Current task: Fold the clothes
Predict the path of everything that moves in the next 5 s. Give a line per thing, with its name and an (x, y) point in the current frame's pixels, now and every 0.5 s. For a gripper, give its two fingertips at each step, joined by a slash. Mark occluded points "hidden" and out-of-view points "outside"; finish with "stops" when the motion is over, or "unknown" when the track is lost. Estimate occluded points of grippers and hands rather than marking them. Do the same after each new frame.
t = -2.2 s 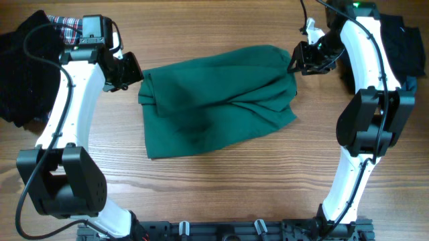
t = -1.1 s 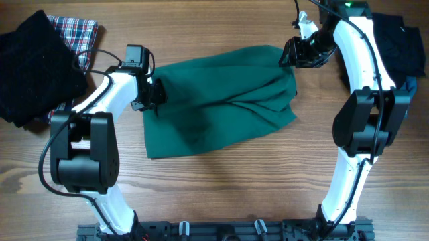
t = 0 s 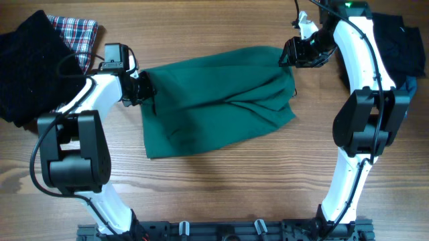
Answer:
robot's left gripper: (147, 95)/(156, 90) (155, 94)/(164, 90) (159, 90)/(159, 90) (139, 81)/(148, 77) (143, 85)/(164, 77) (150, 79)/(157, 77) (157, 83)/(157, 83) (160, 82)/(160, 82) (158, 89)/(158, 89) (145, 112)/(165, 104) (126, 135)/(148, 120)
robot's right gripper: (280, 64)/(295, 65) (280, 64)/(295, 65) (280, 64)/(295, 65) (279, 64)/(295, 65) (272, 77)/(286, 80) (258, 80)/(267, 81) (264, 77)/(264, 77) (277, 61)/(277, 61) (274, 66)/(299, 64) (275, 80)/(299, 83) (299, 77)/(332, 80)

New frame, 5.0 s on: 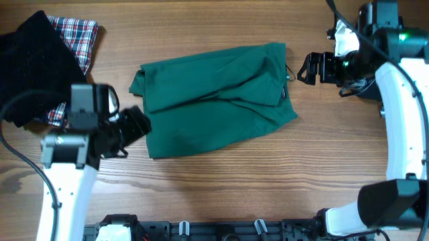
green shorts: (214, 100) (214, 100) (214, 100) (214, 100) (213, 100) (215, 99) (216, 96) (218, 96) stops
robot's left gripper: (126, 135)/(148, 120) (143, 156)/(159, 139) (147, 152)/(161, 137) (152, 145)/(159, 138) (155, 143)/(155, 143) (151, 119)/(151, 119) (131, 115)/(131, 115) (134, 86)/(134, 86) (133, 59)/(133, 59) (134, 65)/(134, 65) (117, 62)/(136, 51)
robot's right gripper: (299, 77)/(332, 80) (279, 96)/(305, 97) (277, 98)/(301, 99) (275, 107)/(298, 109) (281, 118)/(282, 118) (287, 112)/(288, 112) (300, 116)/(301, 116) (297, 78)/(297, 78) (295, 60)/(296, 60) (291, 61)/(292, 61) (284, 60)/(306, 61)

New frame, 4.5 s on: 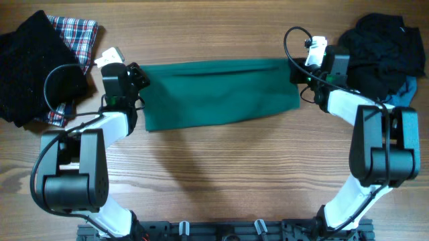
green shorts: (220, 94) (219, 94) (219, 95) (219, 95) (219, 95) (219, 95) (219, 95) (216, 96) (223, 95) (219, 95) (204, 95)
robot's left gripper: (133, 65)/(134, 65) (118, 62)/(137, 51) (151, 77)/(178, 69) (158, 87)/(185, 82) (156, 87)/(184, 82) (157, 88)/(182, 83) (165, 89)/(167, 89) stops
robot's right gripper: (289, 61)/(294, 61) (285, 58)/(307, 59) (259, 63)/(279, 58) (245, 77)/(260, 73) (276, 71)/(294, 72) (285, 75)/(304, 79) (279, 77)/(298, 81) (271, 88)/(272, 89) (287, 81)/(288, 81) (273, 74)/(274, 74) (225, 81)/(226, 81)

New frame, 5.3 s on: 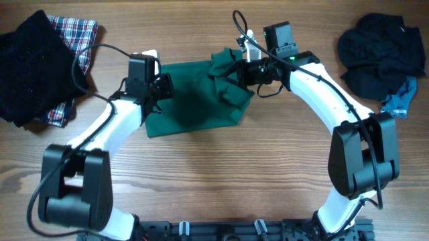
green shorts: (200, 95) (212, 93) (220, 92) (222, 91) (224, 90) (218, 89) (245, 87) (271, 82) (268, 83) (261, 87) (258, 88)
robot's right gripper: (224, 77)/(225, 77) (265, 71)/(265, 71) (297, 72)/(297, 72) (314, 61)/(314, 61) (238, 69)/(239, 69) (223, 72)/(223, 72) (304, 65)/(305, 66) (345, 48)/(346, 49) (264, 54)/(265, 54) (253, 61)/(254, 61) (228, 66)/(252, 62)

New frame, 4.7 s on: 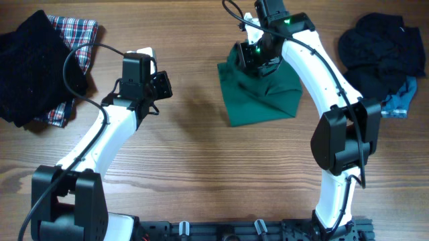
green shorts: (259, 88) (257, 88) (257, 88) (256, 88) (256, 89) (259, 89) (261, 88) (260, 87) (252, 87) (230, 82) (204, 68)
robot's left gripper: (162, 80)/(162, 80) (163, 76)/(163, 76) (178, 70)/(178, 70) (178, 69)/(178, 69) (197, 60)/(197, 60) (234, 65)/(234, 65) (232, 78)/(234, 78) (229, 89)/(229, 89) (217, 92)/(217, 92) (166, 79)/(166, 79) (147, 64)/(147, 64)
robot's right gripper: (235, 65)/(249, 63) (241, 61)/(254, 60) (235, 53)/(236, 53) (210, 71)/(210, 71) (241, 46)/(254, 47) (267, 60)/(284, 64) (280, 54)/(299, 59) (281, 76)/(298, 82) (257, 82)/(270, 87) (255, 83)/(256, 84) (209, 60)/(211, 60)

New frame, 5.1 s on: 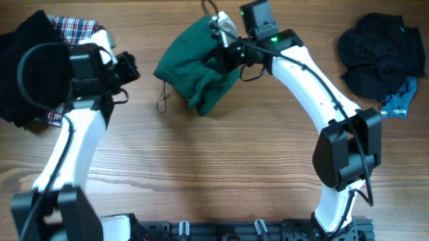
green shorts: (199, 65) (190, 89) (184, 105) (186, 107) (187, 105) (188, 103) (189, 103) (189, 103) (189, 103) (188, 101) (186, 98)
robot's left gripper: (133, 58)/(133, 58) (85, 46)/(85, 46) (105, 22)/(105, 22) (137, 26)/(149, 26) (133, 30)/(162, 24) (135, 35)/(158, 65) (157, 50)/(165, 87) (170, 47)/(174, 84) (174, 58)/(176, 74) (175, 57)/(176, 79) (179, 55)/(181, 84)
robot's right gripper: (202, 61)/(203, 61) (181, 85)/(182, 83) (191, 98)/(191, 96) (193, 101)/(193, 98) (192, 98)/(192, 95) (193, 97)/(193, 95) (192, 97)/(193, 95) (193, 99)/(194, 96) (193, 99)/(194, 96) (193, 95)/(194, 92) (192, 92)/(192, 90)

